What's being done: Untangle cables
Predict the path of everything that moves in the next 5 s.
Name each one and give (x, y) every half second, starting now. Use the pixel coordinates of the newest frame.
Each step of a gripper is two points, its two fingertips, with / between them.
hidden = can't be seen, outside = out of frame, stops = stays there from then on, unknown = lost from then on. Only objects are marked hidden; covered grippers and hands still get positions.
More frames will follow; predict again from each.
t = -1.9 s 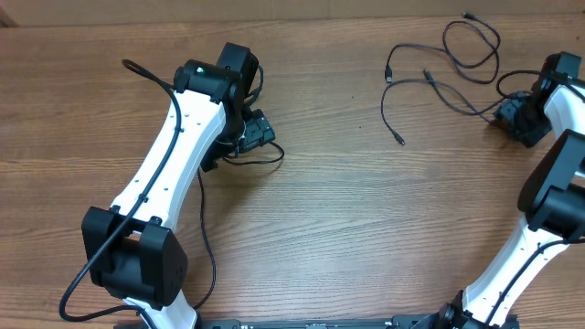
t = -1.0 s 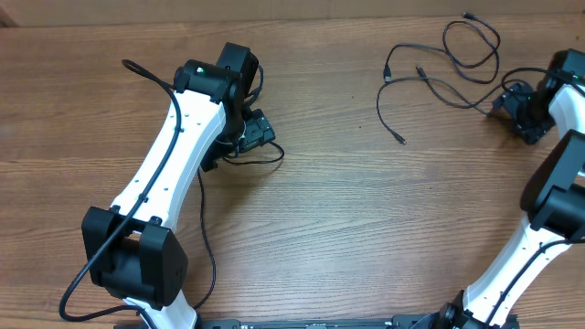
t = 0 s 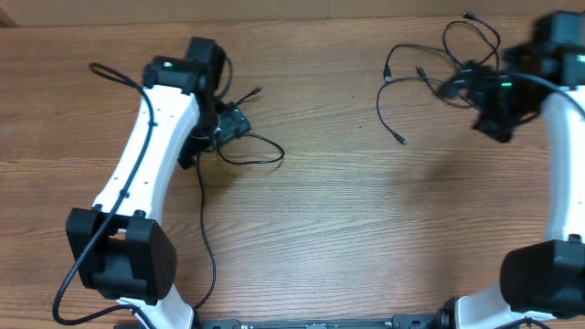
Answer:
thick black cable with silver plugs: (218, 175) (218, 175) (218, 175) (218, 176) (220, 177) (234, 178) (243, 121) (297, 62) (313, 91) (320, 103) (308, 110)
robot's left gripper: (196, 162)/(236, 136) (200, 179)/(232, 156) (212, 174)/(237, 155) (230, 175)/(248, 157) (235, 174)/(243, 166) (244, 158)/(244, 158) (241, 100)/(241, 99) (252, 73)/(252, 73) (274, 96)/(274, 95) (290, 121)/(290, 121) (277, 115)/(278, 114)
robot's right gripper: (431, 98)/(467, 125) (328, 122)/(370, 131) (304, 144)/(346, 152) (304, 143)/(346, 152) (305, 145)/(347, 154) (305, 145)/(347, 154) (304, 143)/(346, 152) (297, 140)/(338, 148) (305, 125)/(348, 131) (297, 77)/(340, 86) (331, 92)/(340, 93)

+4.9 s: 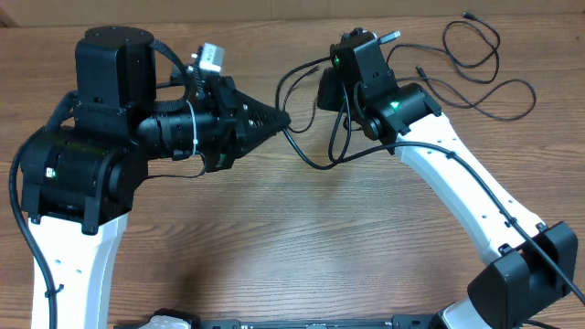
thick black cable with silver plugs: (318, 106) (270, 125) (272, 136) (281, 128) (330, 124) (405, 124) (480, 123) (526, 142) (555, 167) (550, 186) (526, 172)
robot's left gripper: (286, 119)/(286, 118) (188, 127)/(190, 124) (114, 151)/(141, 116) (123, 162)/(165, 119) (129, 163)/(170, 120) stops
robot's right gripper: (326, 86)/(338, 88) (344, 111)/(344, 111) (335, 128)/(335, 128) (337, 117)/(337, 117) (364, 106)/(364, 106) (464, 95)/(464, 95) (552, 125)/(552, 125) outside outside outside (576, 175)/(576, 175)

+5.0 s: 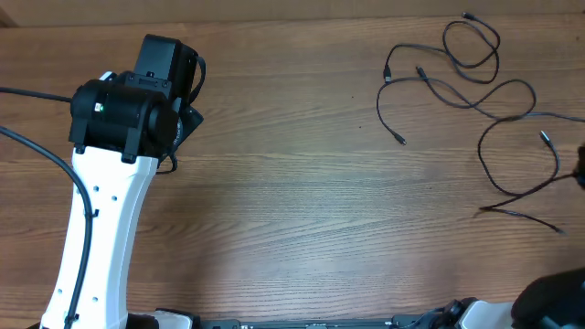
thick black cable with silver plugs: (526, 172) (508, 166) (490, 164) (480, 179) (469, 190) (458, 191) (452, 189) (452, 189) (455, 195) (466, 208) (472, 212)
robot's left gripper: (128, 165)/(170, 123) (129, 164)/(171, 122) (134, 164)/(175, 125) (137, 164)/(179, 125) (137, 164)/(179, 125) (138, 164)/(179, 125) (138, 164)/(179, 125) (138, 164)/(179, 124) stops
robot's right gripper: (576, 175)/(576, 175) (528, 156)/(528, 156) (472, 147)/(472, 147) (418, 164)/(418, 164) (409, 187)/(409, 187) (405, 196)/(405, 196) (374, 161)/(404, 171) (369, 143)/(394, 158) (369, 172)/(369, 172) (385, 201)/(385, 201) (400, 206)/(406, 207)

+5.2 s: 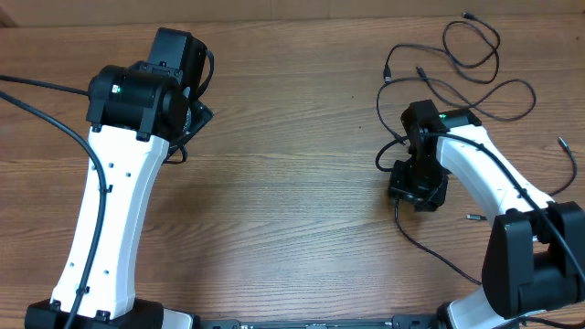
thick black cable with silver plugs: (472, 212) (472, 212) (472, 212) (472, 212) (472, 212) (472, 212) (473, 211) (476, 208) (483, 192) (482, 186) (481, 186)
robot's right gripper: (391, 203)/(416, 211) (419, 160)/(459, 185) (470, 182)/(497, 221) (491, 203)/(509, 244) (489, 216)/(498, 237) (492, 215)/(498, 231) (490, 217)/(493, 226) (501, 210)/(501, 210) (510, 171)/(510, 171) (498, 146)/(498, 146) (459, 146)/(472, 157)

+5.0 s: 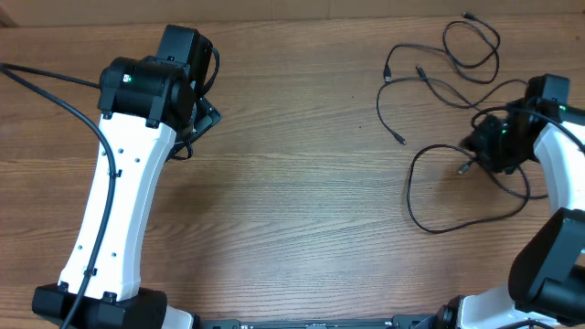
thick black cable with silver plugs: (481, 186) (481, 186) (470, 184) (465, 183) (459, 181) stops
robot's right gripper: (459, 146)/(472, 157) (407, 169)/(423, 178) (398, 173)/(399, 173) (389, 168)/(389, 168) (395, 152)/(424, 166) (477, 135)/(514, 165) (490, 142)/(523, 175) (527, 158)/(554, 196) (526, 177)/(540, 197) (528, 189)/(535, 199) (526, 188)/(526, 188)

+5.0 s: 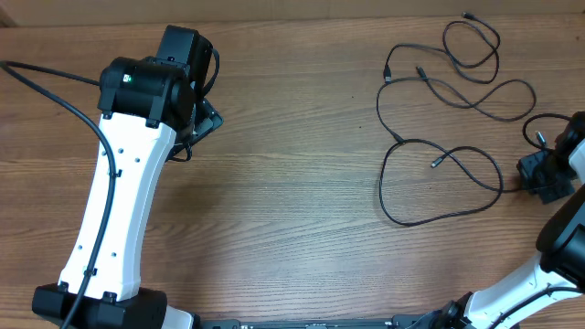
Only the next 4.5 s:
thick black cable with silver plugs: (457, 179) (455, 164) (452, 163) (450, 163) (450, 163) (449, 163) (444, 160) (434, 152) (443, 146) (442, 155)
robot's right gripper: (526, 188)/(526, 188) (527, 160)/(527, 161) (514, 146)/(530, 173) (469, 131)/(495, 149) (468, 140)/(496, 152) (472, 145)/(488, 150) (474, 144)/(481, 147) (480, 145)/(480, 145) (502, 119)/(502, 119) (522, 114)/(522, 114)

